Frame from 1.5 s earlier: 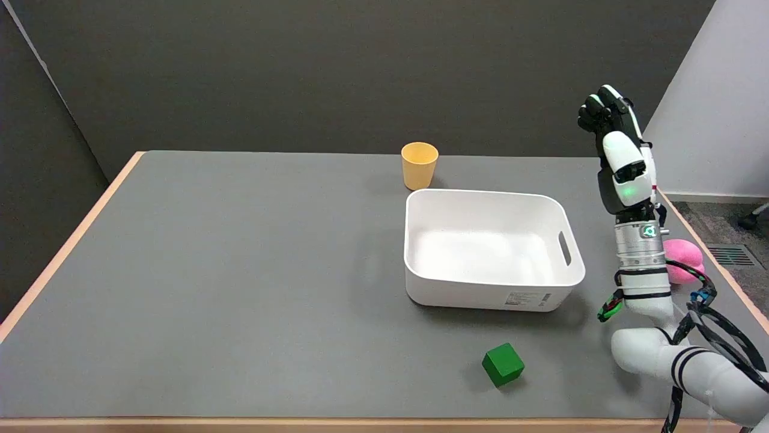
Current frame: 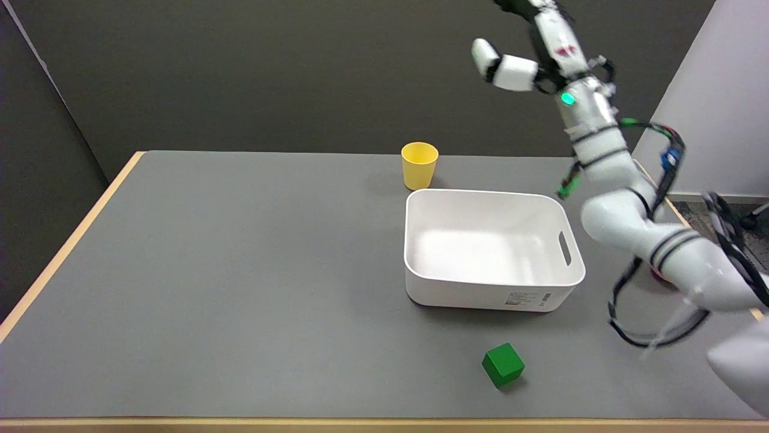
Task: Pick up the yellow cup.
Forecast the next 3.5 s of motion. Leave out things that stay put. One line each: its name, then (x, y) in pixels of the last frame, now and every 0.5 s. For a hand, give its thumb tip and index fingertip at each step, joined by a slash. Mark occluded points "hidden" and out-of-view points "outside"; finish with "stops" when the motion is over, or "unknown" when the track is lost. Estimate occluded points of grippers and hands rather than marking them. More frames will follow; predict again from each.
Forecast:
robot hand: (478, 43)/(493, 0) (433, 78)/(441, 29) (389, 112)/(389, 58) (385, 144)/(386, 98) (382, 164)/(384, 121) (391, 174)/(388, 132) (401, 178)/(393, 137) (403, 184)/(404, 144)

